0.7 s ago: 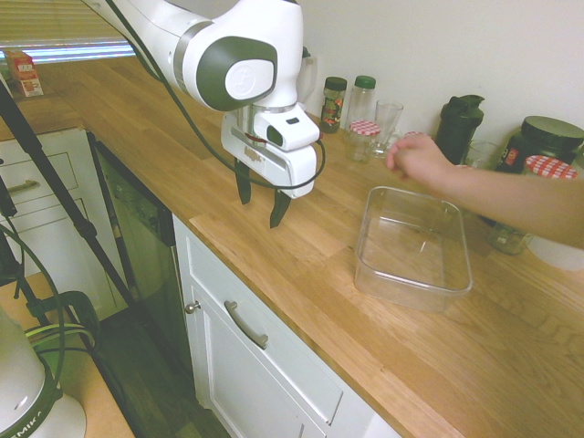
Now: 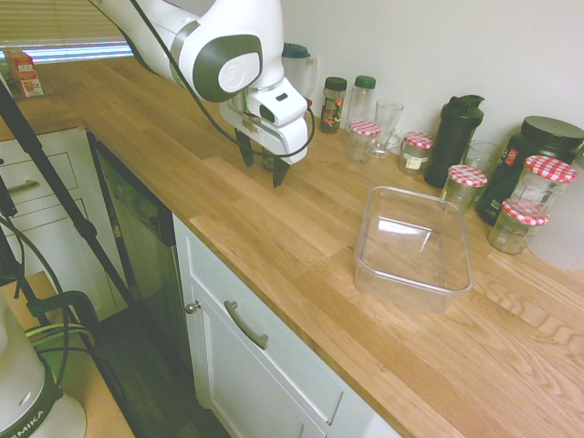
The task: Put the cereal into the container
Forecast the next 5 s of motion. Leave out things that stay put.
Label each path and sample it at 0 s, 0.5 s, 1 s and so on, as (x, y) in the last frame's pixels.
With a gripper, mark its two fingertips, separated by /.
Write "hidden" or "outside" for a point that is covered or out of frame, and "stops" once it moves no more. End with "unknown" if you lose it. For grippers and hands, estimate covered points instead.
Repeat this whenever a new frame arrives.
small green can: (276, 153) (276, 153) (276, 153) (276, 153) (276, 152) (290, 139) (330, 137) (370, 167) (403, 210) (420, 230) (414, 242)
gripper: (278, 183)/(252, 164) (271, 170)/(247, 153) (282, 165)/(257, 154) (285, 166)/(260, 153) (284, 164)/(261, 153) (293, 154)/(273, 144) (337, 142)/(315, 130) (399, 194)/(374, 177) (412, 227)/(388, 208) (430, 246)/(405, 226) (420, 259)/(397, 238)

